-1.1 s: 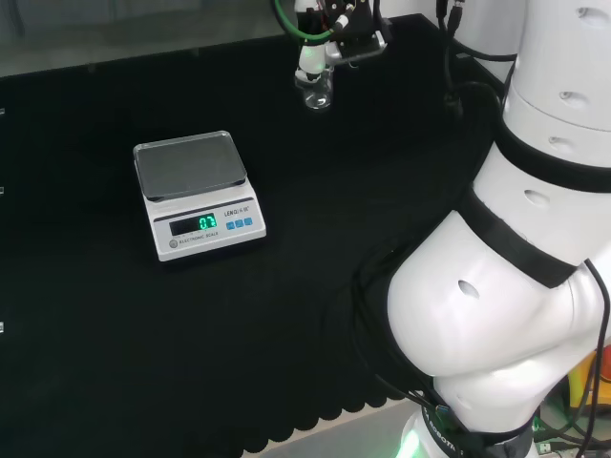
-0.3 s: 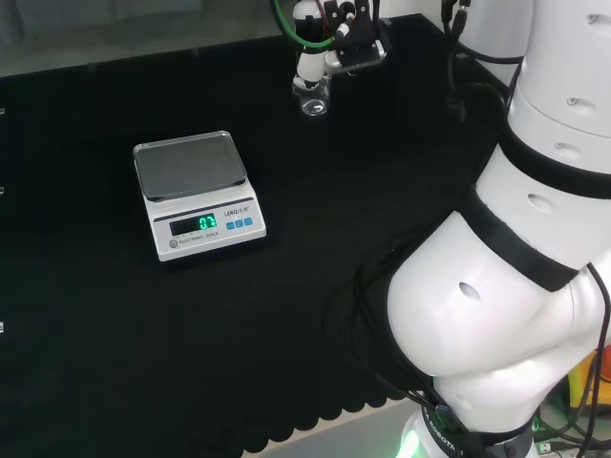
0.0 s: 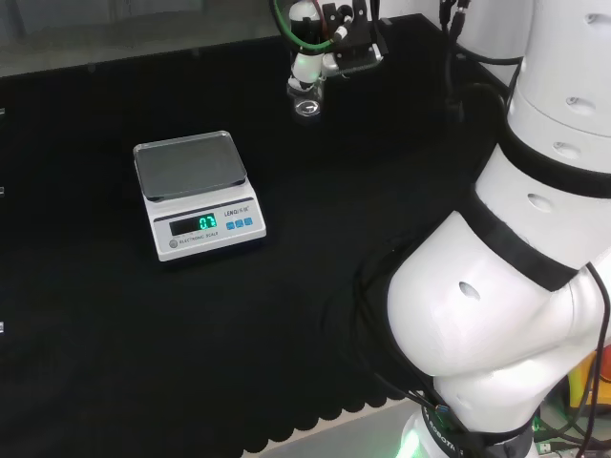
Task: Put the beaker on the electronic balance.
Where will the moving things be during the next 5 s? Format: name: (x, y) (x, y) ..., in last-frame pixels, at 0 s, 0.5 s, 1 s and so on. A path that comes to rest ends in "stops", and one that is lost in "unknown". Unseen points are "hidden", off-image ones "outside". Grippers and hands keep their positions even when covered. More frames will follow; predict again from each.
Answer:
clear glass beaker: (306, 94) (283, 93) (241, 94) (220, 111) (200, 128) (184, 143) (187, 148) (191, 153) stops
robot's hand: (298, 82) (273, 81) (230, 81) (192, 102) (174, 123) (172, 134) (181, 138) (180, 143) (175, 146) stops

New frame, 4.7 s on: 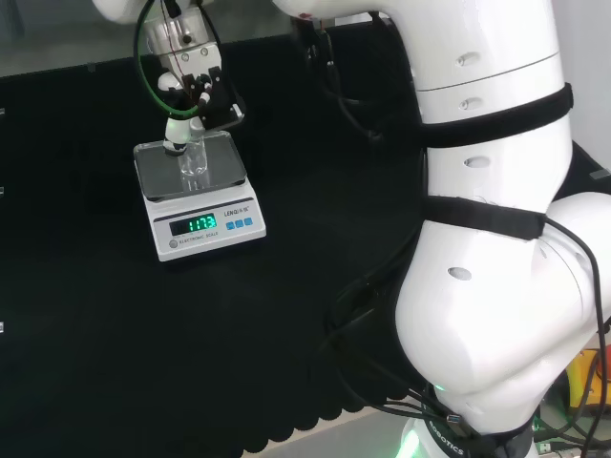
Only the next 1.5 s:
robot's hand: (174, 143) (169, 139) (158, 128) (168, 104)

